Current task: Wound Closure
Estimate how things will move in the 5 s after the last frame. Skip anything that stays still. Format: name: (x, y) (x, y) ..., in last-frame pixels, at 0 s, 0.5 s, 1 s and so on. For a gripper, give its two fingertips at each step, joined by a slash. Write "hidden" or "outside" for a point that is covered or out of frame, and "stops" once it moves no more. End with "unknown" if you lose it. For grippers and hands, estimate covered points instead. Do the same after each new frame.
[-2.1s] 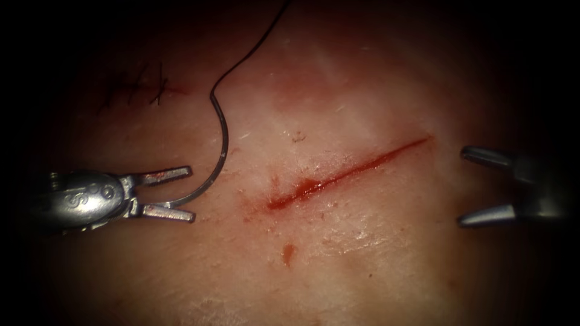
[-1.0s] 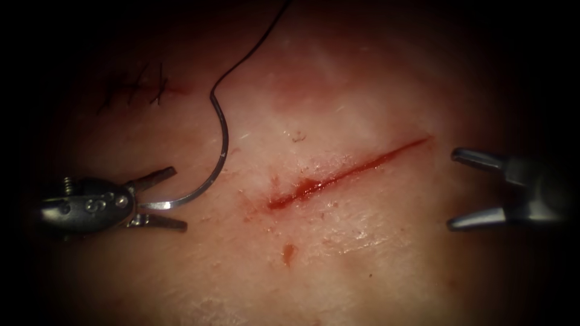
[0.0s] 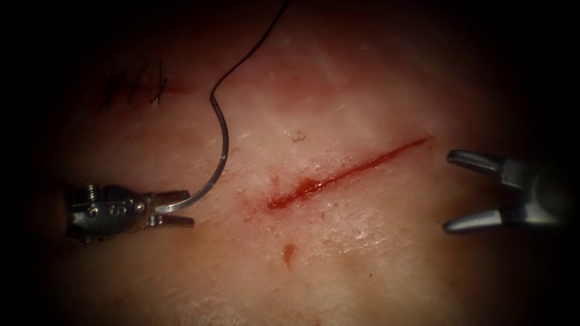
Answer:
curved suture needle: (216, 168) (221, 161) (226, 154) (248, 148) (274, 155) (293, 163) (298, 167) (298, 172) (292, 181) (272, 199) (252, 203)
black suture thread: (254, 49) (256, 40) (257, 32) (273, 27) (300, 29) (323, 31) (340, 36) (350, 43) (343, 54) (324, 77) (297, 90)
left gripper: (188, 195)/(194, 222) (189, 191)/(193, 213) (189, 187)/(193, 205) (210, 184)/(215, 202) (231, 191)/(236, 210) (243, 199)/(248, 219) (241, 199)/(249, 227) (237, 184)/(244, 250) (241, 166)/(244, 275) (251, 166)/(257, 250) (270, 196)/(271, 256)
right gripper: (448, 156)/(443, 226) (435, 149)/(422, 217) (421, 142)/(401, 207) (373, 120)/(346, 173) (326, 110)/(297, 155) (299, 116)/(271, 154) (293, 117)/(276, 137) (297, 117)/(286, 136) (290, 124)/(283, 147) (267, 144)/(266, 174) (244, 153)/(246, 184)

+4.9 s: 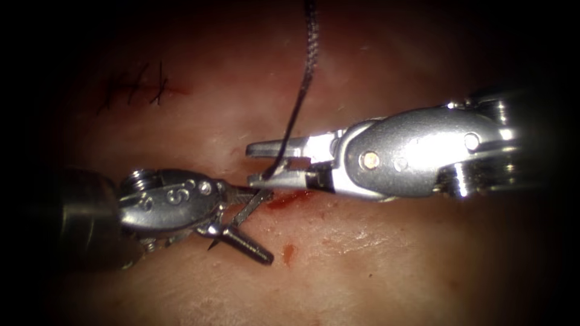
curved suture needle: (254, 201) (247, 209) (247, 211) (253, 207) (255, 207) (254, 209) (254, 208) (255, 206) (305, 186) (338, 153) (343, 121)
black suture thread: (303, 88) (274, 99) (240, 96) (223, 87) (218, 85) (216, 86) (211, 87) (202, 91) (292, 75) (350, 57) (344, 44)
left gripper: (271, 194)/(271, 260) (266, 204)/(272, 239) (272, 214)/(276, 233) (280, 216)/(281, 232) (283, 216)/(285, 232) (283, 220)/(285, 235) (283, 218)/(285, 232) (284, 212)/(286, 227) (254, 157)/(272, 245) (261, 162)/(281, 234) (289, 193)/(298, 225)
right gripper: (246, 149)/(248, 180) (235, 168)/(239, 198) (243, 133)/(238, 195) (255, 114)/(237, 195) (267, 117)/(238, 190) (272, 114)/(237, 183) (259, 122)/(230, 178) (242, 138)/(228, 163) (286, 126)/(285, 152) (311, 101)/(312, 125) (313, 78)/(315, 101)

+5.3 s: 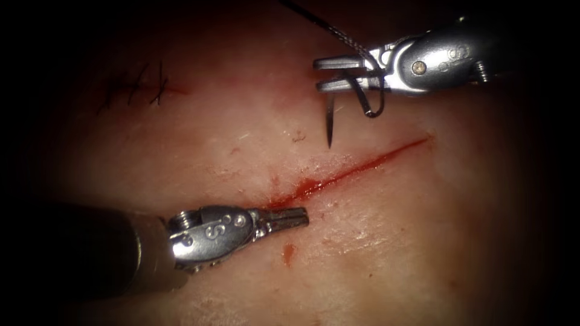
curved suture needle: (346, 101) (320, 110) (314, 123) (313, 137) (311, 151) (317, 164) (325, 177) (326, 168) (317, 152) (307, 145) (304, 149)
black suture thread: (340, 36) (279, 58) (257, 78) (245, 98) (233, 118) (237, 128) (246, 136) (249, 120) (252, 87) (258, 46) (279, 19)
left gripper: (306, 211)/(308, 220) (312, 218)/(313, 226) (310, 219)/(311, 227) (306, 219)/(307, 227) (302, 218)/(303, 226) (302, 219)/(304, 226) (303, 219)/(304, 226) (307, 219)/(309, 227) (310, 220)/(312, 228) stops
right gripper: (314, 63)/(316, 86) (289, 71)/(291, 92) (282, 86)/(285, 106) (280, 103)/(283, 122) (279, 120)/(281, 138) (283, 133)/(286, 153) (288, 145)/(292, 167) (291, 136)/(294, 160) (287, 119)/(289, 143) (282, 101)/(283, 124) (276, 91)/(276, 113)

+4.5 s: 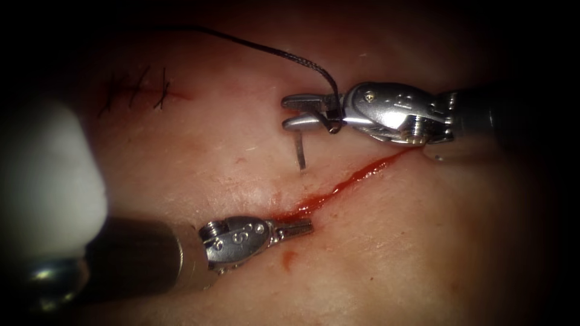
curved suture needle: (307, 145) (304, 149) (310, 166) (316, 186) (315, 187) (309, 176) (312, 186) (316, 188) (318, 182) stops
black suture thread: (258, 46) (279, 19) (250, 24) (255, 37) (255, 42) (252, 43) (228, 67) stops
left gripper: (312, 223)/(314, 230) (310, 223)/(312, 231) (311, 227)/(313, 235) (310, 225)/(311, 233) (308, 223)/(310, 231) (307, 222)/(309, 230) (306, 223)/(308, 231) (305, 224)/(307, 232) (318, 199)/(335, 249) (331, 207)/(349, 261) (340, 200)/(359, 256)
right gripper: (282, 101)/(283, 124) (276, 91)/(276, 113) (276, 119)/(275, 139) (285, 141)/(286, 167) (283, 130)/(284, 162) (272, 97)/(274, 137) (271, 133)/(273, 150) (285, 121)/(287, 148) (342, 90)/(343, 120) (339, 97)/(341, 128) (340, 98)/(341, 129)

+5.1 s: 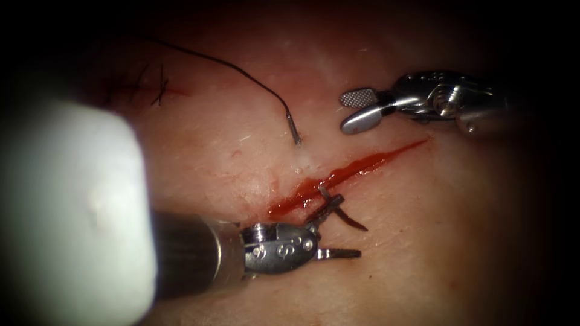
curved suture needle: (318, 179) (318, 178) (324, 187) (330, 196) (334, 183) (319, 68) (306, 37) (310, 103) (319, 164) (322, 172) (328, 174)
black suture thread: (227, 63) (228, 64) (237, 72) (245, 80) (263, 91) (291, 91) (288, 89) (283, 95) (283, 102) stops
left gripper: (342, 197)/(361, 254) (355, 191)/(366, 224) (362, 204)/(370, 233) (368, 216)/(373, 243) (375, 207)/(378, 232) (363, 91)/(369, 119) (352, 60)/(357, 88) (352, 130)/(355, 156) (357, 197)/(358, 220) (360, 208)/(361, 229) (367, 212)/(367, 233)
right gripper: (340, 98)/(341, 129) (341, 97)/(342, 127) (346, 99)/(348, 129) (352, 102)/(353, 132) (363, 105)/(364, 135) (375, 109)/(376, 139) (374, 112)/(376, 141) (377, 105)/(377, 129) (371, 103)/(372, 122) (349, 126)/(351, 142) (325, 132)/(328, 150)

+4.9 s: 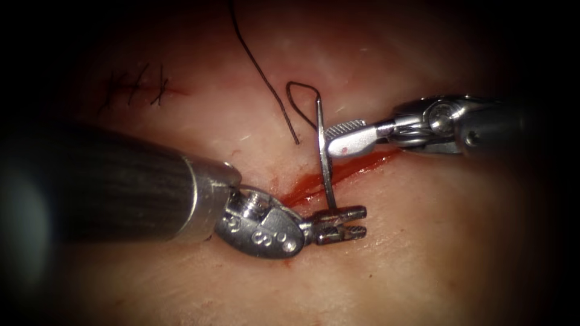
curved suture needle: (327, 174) (332, 177) (340, 177) (340, 177) (345, 178) (350, 179) (353, 180) (348, 180) (344, 175) (342, 173) (342, 162)
black suture thread: (286, 101) (287, 99) (290, 97) (290, 95) (295, 94) (299, 93) (303, 92) (304, 93) stops
left gripper: (365, 211)/(366, 232) (372, 216)/(372, 236) (381, 216)/(381, 237) (382, 217)/(382, 237) (359, 217)/(359, 233) (335, 217)/(336, 229) (315, 212)/(316, 221) (310, 194)/(311, 200) (312, 190)/(312, 195) (306, 192)/(301, 198) (305, 193)/(299, 200)
right gripper: (325, 132)/(328, 150) (324, 132)/(326, 149) (309, 143)/(311, 160) (303, 145)/(304, 155) (308, 137)/(309, 149) (313, 129)/(315, 144) (317, 121)/(319, 139) (314, 117)/(315, 135) (313, 112)/(314, 132) (310, 110)/(311, 130) (312, 98)/(312, 119)

